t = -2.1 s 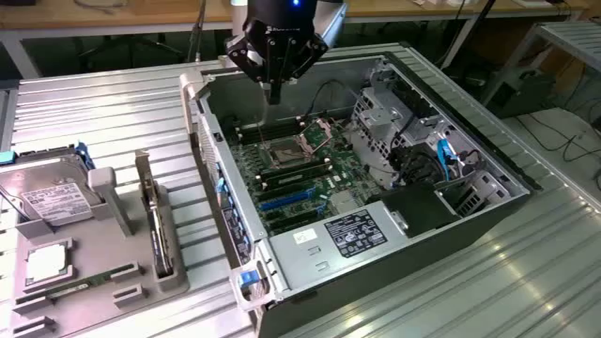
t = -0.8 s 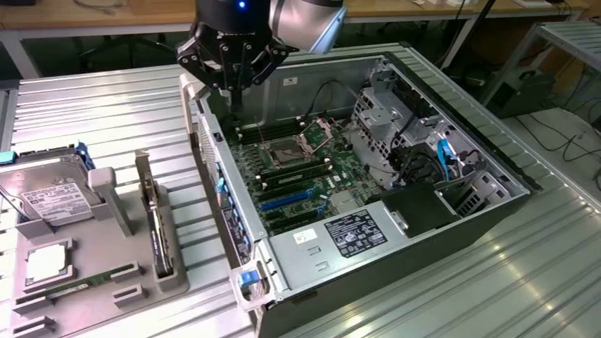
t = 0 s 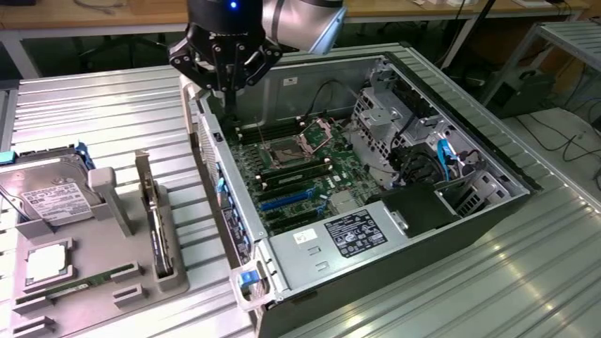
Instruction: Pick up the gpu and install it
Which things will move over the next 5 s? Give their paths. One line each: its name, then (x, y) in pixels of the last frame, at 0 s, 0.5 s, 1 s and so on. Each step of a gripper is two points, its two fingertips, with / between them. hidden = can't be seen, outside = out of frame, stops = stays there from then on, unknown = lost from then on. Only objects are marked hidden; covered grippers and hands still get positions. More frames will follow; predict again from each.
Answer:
gripper: (230, 108)/(230, 108) (225, 109)/(225, 109) (220, 110)/(219, 110) (215, 111)/(215, 111) (211, 112)/(210, 112) (205, 113)/(204, 113) (199, 115)/(199, 115) (193, 116)/(193, 116) (187, 118)/(186, 119) (181, 121)/(181, 121) (178, 123)/(177, 123)

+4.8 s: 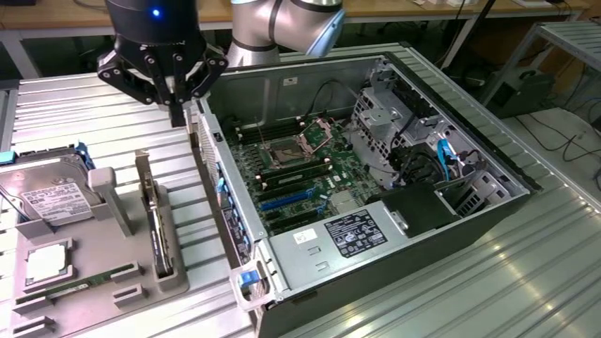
gripper: (179, 122)/(179, 122) (175, 125)/(175, 125) (172, 130)/(172, 130) (165, 139)/(165, 140) (150, 150)/(150, 150) (137, 157)/(136, 157) (123, 164)/(122, 164) (122, 164)/(122, 164) (122, 164)/(122, 164) (123, 164)/(121, 164) (134, 161)/(110, 167)

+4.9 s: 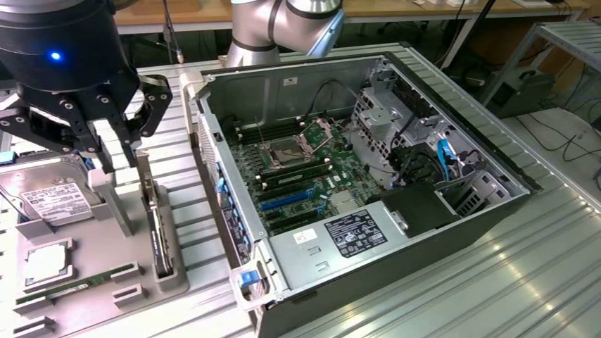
gripper: (131, 162)/(113, 167) (142, 158)/(100, 168) (146, 156)/(95, 169) (146, 159)/(95, 171) (148, 165)/(99, 177) (149, 171)/(102, 184) (151, 177)/(105, 189) (152, 178)/(107, 190) (153, 179)/(109, 190) stops

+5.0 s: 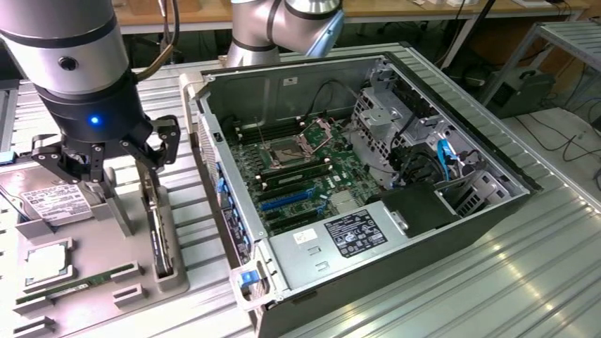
gripper: (155, 182)/(113, 192) (156, 189)/(115, 199) (158, 196)/(116, 206) (160, 202)/(119, 212) (161, 206)/(121, 216) (163, 210)/(123, 220) (166, 216)/(127, 226) (169, 220)/(131, 230) (174, 224)/(137, 233) (175, 228)/(139, 237) (176, 230)/(140, 240)

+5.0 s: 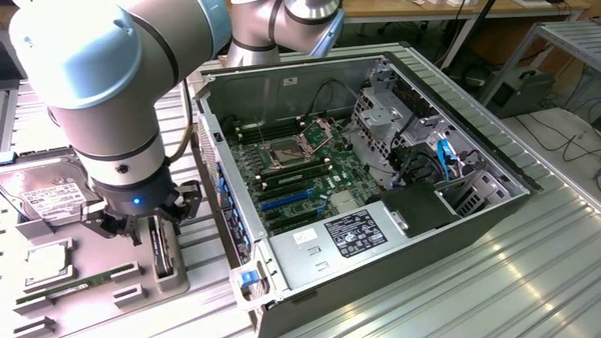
gripper: (176, 230)/(140, 240) (177, 232)/(141, 241) (177, 232)/(141, 241) (176, 232)/(141, 241) (174, 233)/(144, 241) (171, 234)/(148, 240) (167, 235)/(152, 239) (166, 236)/(153, 239) (166, 235)/(153, 239) (165, 231)/(151, 235) (161, 223)/(147, 226)

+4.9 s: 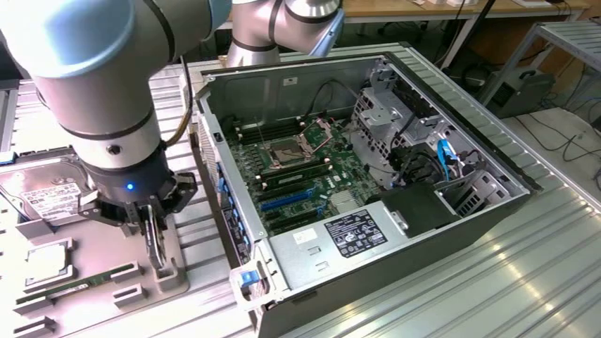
graphics card: (151, 215) (147, 207) (143, 200) (139, 191) (134, 181) (128, 170) (123, 157) (118, 146) (121, 143) (124, 142) (127, 141)
gripper: (162, 224)/(147, 227) (159, 217)/(145, 221) (156, 209)/(141, 212) (152, 199)/(136, 202) (148, 188)/(131, 192) (143, 174)/(125, 177) (138, 161)/(119, 164) (134, 150)/(114, 154) (133, 147)/(112, 151) (135, 146)/(115, 150) (145, 144)/(125, 148)

